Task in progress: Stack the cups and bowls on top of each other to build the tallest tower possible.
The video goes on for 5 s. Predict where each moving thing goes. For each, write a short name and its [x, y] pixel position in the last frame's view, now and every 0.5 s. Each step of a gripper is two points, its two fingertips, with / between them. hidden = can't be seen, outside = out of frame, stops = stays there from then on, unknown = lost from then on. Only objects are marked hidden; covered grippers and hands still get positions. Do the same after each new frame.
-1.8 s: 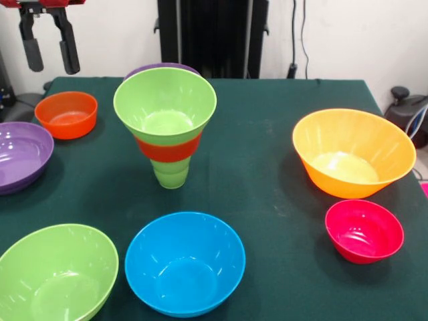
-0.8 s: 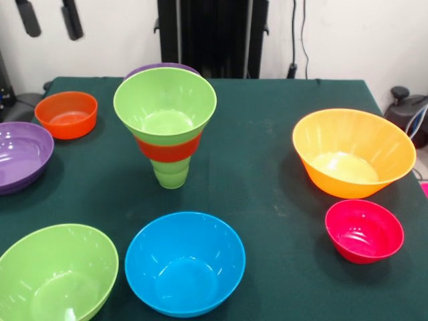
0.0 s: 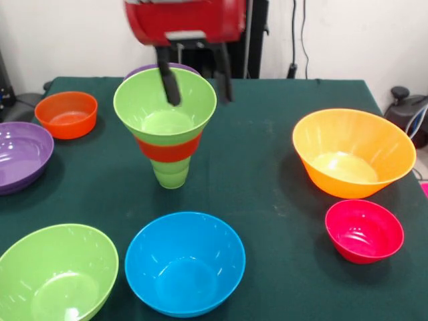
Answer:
gripper: [219, 101]/[182, 102] [234, 123]/[197, 124] [204, 113]/[164, 113] [231, 127]/[182, 128] [277, 190]/[228, 189] [235, 240]/[191, 235] [175, 269]/[132, 259] [143, 264]/[103, 252] [102, 242]/[61, 229] [72, 208]/[31, 193] [75, 179]/[33, 164]

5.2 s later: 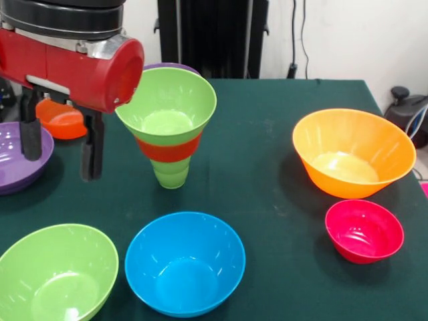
gripper: [86, 177]/[44, 161] [88, 171]/[46, 156] [80, 166]/[39, 150] [76, 160]/[36, 144] [85, 161]/[47, 145] [87, 160]/[50, 144] [83, 158]/[47, 142] [87, 161]/[51, 145] stops

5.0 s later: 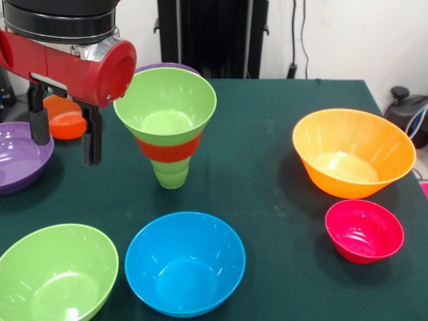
gripper: [87, 161]/[51, 146] [87, 161]/[51, 146] [93, 159]/[57, 144] [107, 146]/[71, 132] [110, 142]/[74, 129] [112, 144]/[77, 130] [107, 154]/[72, 141] [101, 161]/[65, 147] [97, 147]/[61, 132] [112, 155]/[77, 142] [152, 174]/[116, 162]

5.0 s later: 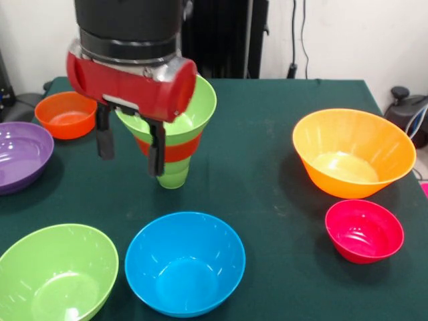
gripper: [152, 174]/[116, 162] [160, 210]/[127, 198] [152, 248]/[119, 235] [152, 255]/[118, 242] [144, 252]/[110, 239] [142, 247]/[110, 232] [172, 241]/[143, 227] [174, 246]/[148, 231] [177, 260]/[152, 246] [179, 267]/[155, 254] [164, 262]/[140, 248]

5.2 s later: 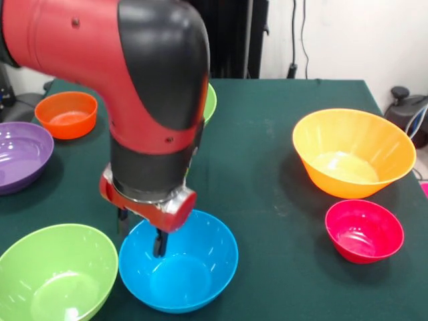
gripper: [160, 258]/[135, 244] [143, 242]/[115, 226] [126, 235]/[99, 218] [125, 230]/[99, 214] [136, 216]/[112, 200] [141, 201]/[119, 186] [138, 206]/[115, 190] [137, 207]/[113, 191] [148, 210]/[124, 195] [157, 217]/[133, 202] [159, 235]/[135, 220]

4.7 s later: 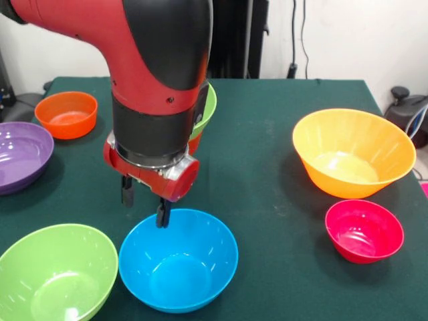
blue bowl: [178, 261] [178, 261] [174, 249] [172, 245] stops
gripper: [158, 225]/[134, 210] [162, 246]/[138, 231] [168, 256]/[145, 242] [167, 257]/[145, 243] [143, 240]/[119, 224] [131, 222]/[105, 205] [129, 223]/[104, 206] [133, 213]/[110, 197] [137, 196]/[116, 181] [127, 203]/[106, 187] [116, 214]/[93, 197]

